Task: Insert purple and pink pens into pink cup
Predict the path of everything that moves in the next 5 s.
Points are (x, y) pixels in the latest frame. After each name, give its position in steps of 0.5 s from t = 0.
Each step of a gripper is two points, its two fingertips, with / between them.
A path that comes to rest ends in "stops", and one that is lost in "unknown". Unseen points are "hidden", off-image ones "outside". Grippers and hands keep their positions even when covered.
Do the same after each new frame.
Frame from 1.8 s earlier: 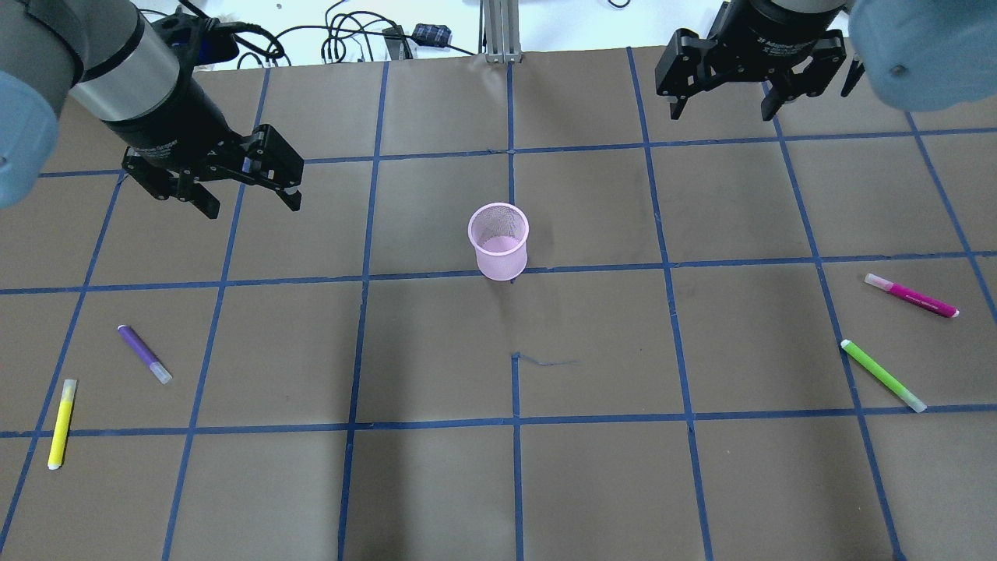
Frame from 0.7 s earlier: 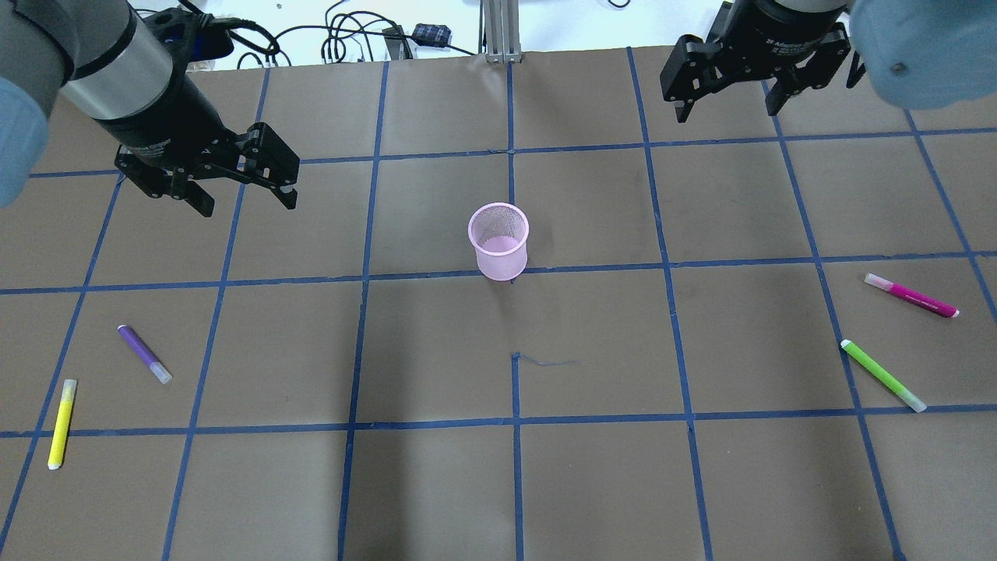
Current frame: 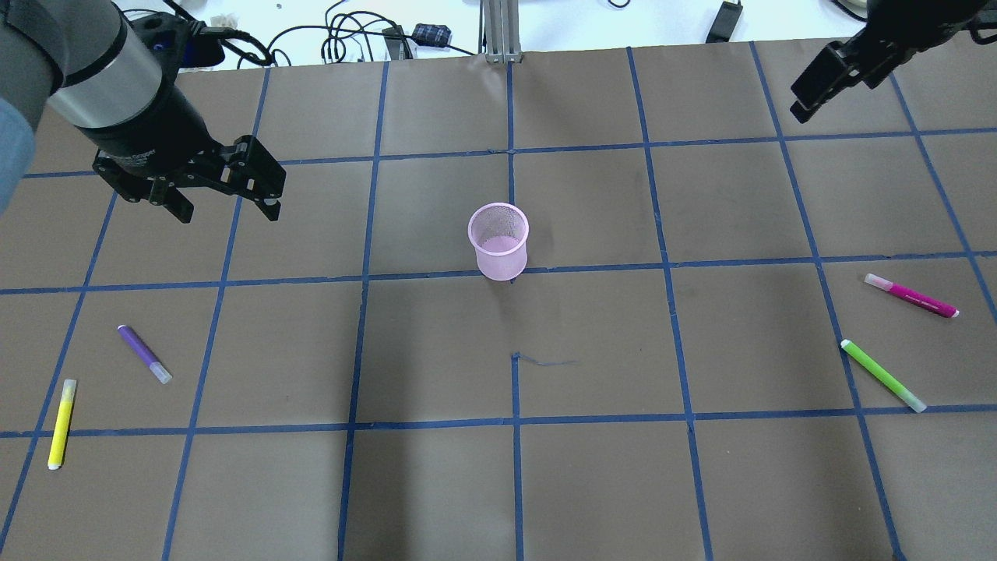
pink pen: (911, 296) (911, 296) (911, 296) (911, 296) (911, 296) (911, 296) (911, 296) (911, 296) (910, 297) (919, 278) (926, 254)
robot's left gripper: (195, 217)/(274, 215) (176, 219)/(256, 219) (162, 237)/(238, 234) (109, 248)/(182, 238) (35, 274)/(106, 256) outside/(66, 285) (32, 334)/(91, 311) (50, 341)/(108, 317) (72, 350)/(126, 317) (73, 333)/(123, 298) (90, 343)/(136, 306)
robot's right gripper: (801, 115)/(866, 83) (875, 150)/(912, 102) (939, 208)/(946, 153) (960, 274)/(963, 222) (955, 309)/(954, 257) (945, 323)/(944, 275) (937, 321)/(936, 284) (932, 319)/(931, 289) (927, 315)/(927, 295) (933, 305)/(933, 295) (954, 265)/(954, 255)

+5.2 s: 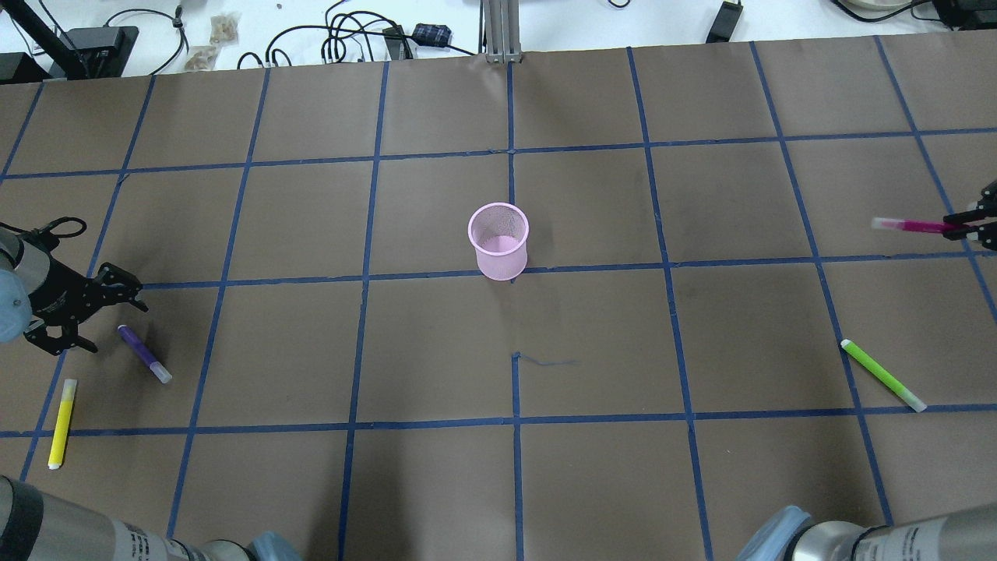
pink pen: (921, 228) (843, 194) (723, 185) (601, 199) (517, 210) hidden hidden hidden (505, 240) stops
purple pen: (145, 354) (145, 354) (145, 354) (142, 355) (137, 336) (146, 279) (194, 228) (242, 202) (281, 192) (327, 179) (395, 187)
robot's left gripper: (96, 348)/(143, 311) (102, 350)/(147, 315) (109, 351)/(148, 321) (128, 345)/(143, 334) (124, 326)/(137, 317) (134, 262)/(148, 254) (178, 208)/(193, 201) (221, 178)/(237, 172) (257, 172)/(272, 164) (299, 158)/(312, 148) (366, 165)/(380, 154)
robot's right gripper: (949, 235)/(948, 223) (880, 196)/(879, 184) (751, 190)/(753, 177) (610, 209)/(614, 196) (540, 218)/(543, 205) (533, 241)/(536, 229) (526, 237)/(529, 225) (514, 248)/(519, 225) (507, 232)/(522, 171) (573, 156)/(604, 95) (634, 133)/(693, 90)

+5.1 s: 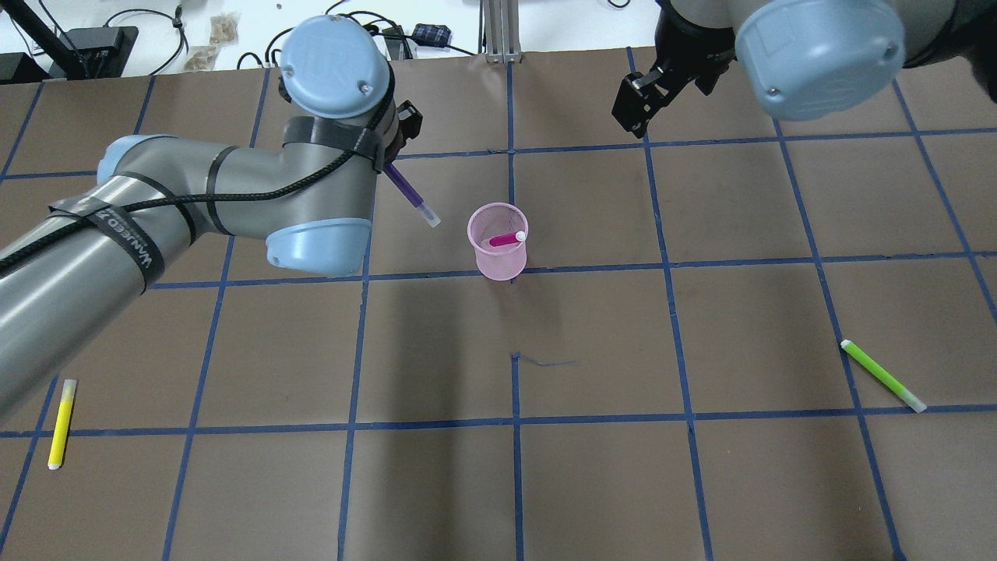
purple pen: (407, 189) (447, 201) (461, 198) hidden hidden hidden hidden (494, 229) stops
robot's left gripper: (377, 169)/(390, 158) (413, 175)/(426, 164) (428, 173)/(440, 162) (444, 189)/(456, 178) (451, 196)/(463, 186) (456, 205)/(474, 189) (452, 209)/(495, 169) (406, 212)/(454, 177) (345, 206)/(407, 182) (276, 210)/(345, 195) (233, 223)/(306, 220)
robot's right gripper: (638, 130)/(701, 91) (646, 139)/(715, 118) (641, 140)/(722, 131) stops

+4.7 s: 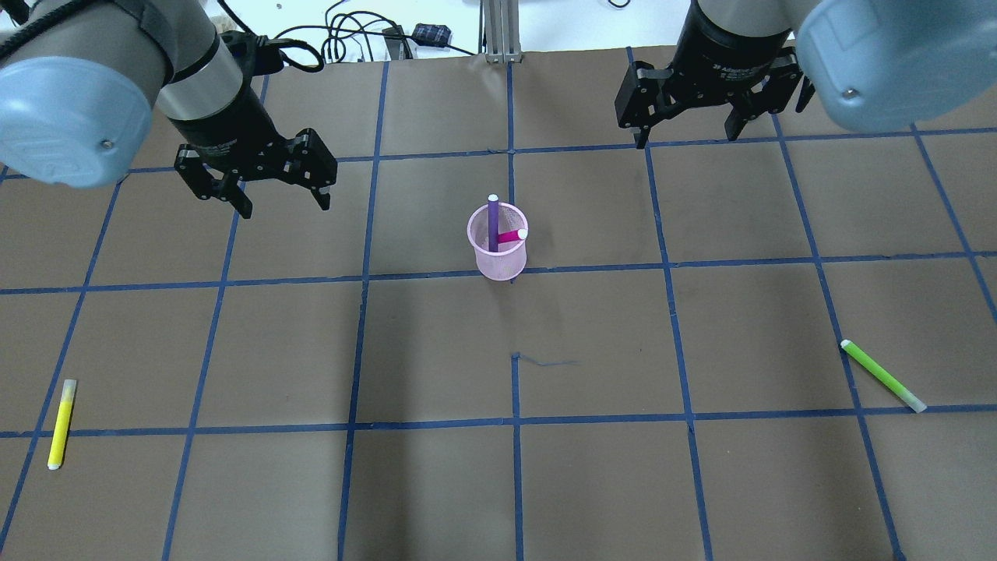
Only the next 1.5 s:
robot's left gripper: (256, 214)/(327, 205) (227, 227)/(301, 225) (207, 226)/(282, 221) (210, 227)/(285, 220)

